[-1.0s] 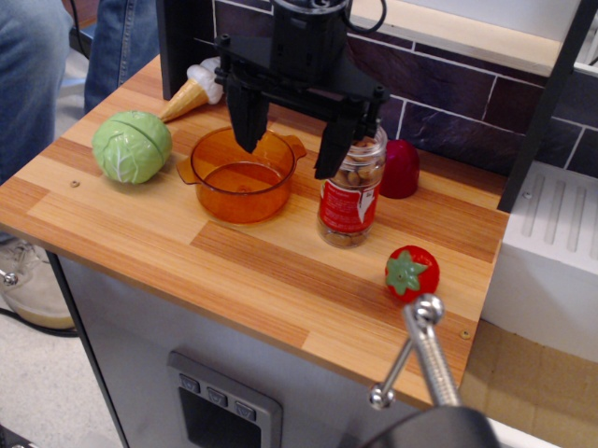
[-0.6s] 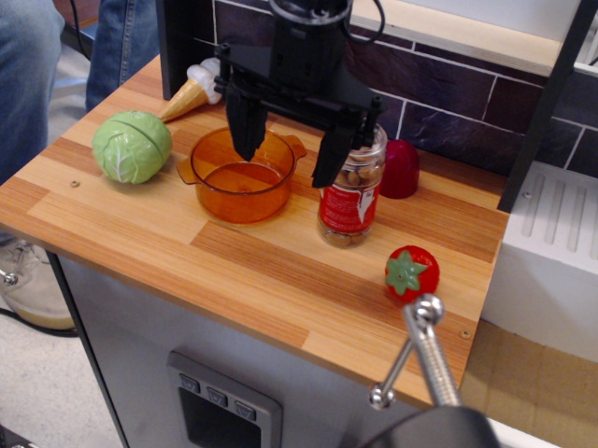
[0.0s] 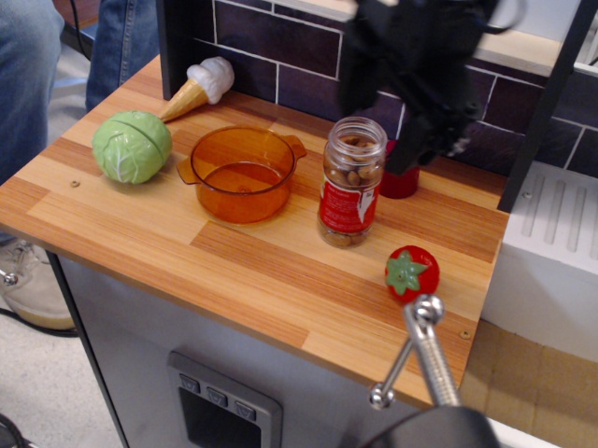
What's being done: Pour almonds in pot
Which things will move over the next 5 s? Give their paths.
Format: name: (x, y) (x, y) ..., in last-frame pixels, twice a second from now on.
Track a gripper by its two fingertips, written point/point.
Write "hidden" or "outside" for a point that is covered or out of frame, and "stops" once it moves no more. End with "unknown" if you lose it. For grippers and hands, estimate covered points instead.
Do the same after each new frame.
almond jar with red label: (351, 185) (351, 185) (351, 185) (344, 180) (337, 175) (326, 176) (313, 174) (316, 165) (329, 137) (324, 132) (306, 126)
black robot gripper: (349, 110)/(395, 173) (427, 118)/(428, 177) (426, 140)/(426, 185) (395, 140)/(391, 184) (364, 140)/(356, 184) (340, 153)/(326, 198) (324, 161)/(305, 209) (328, 152)/(313, 199) (348, 131)/(335, 172) (344, 125)/(334, 165) (329, 113)/(319, 152)

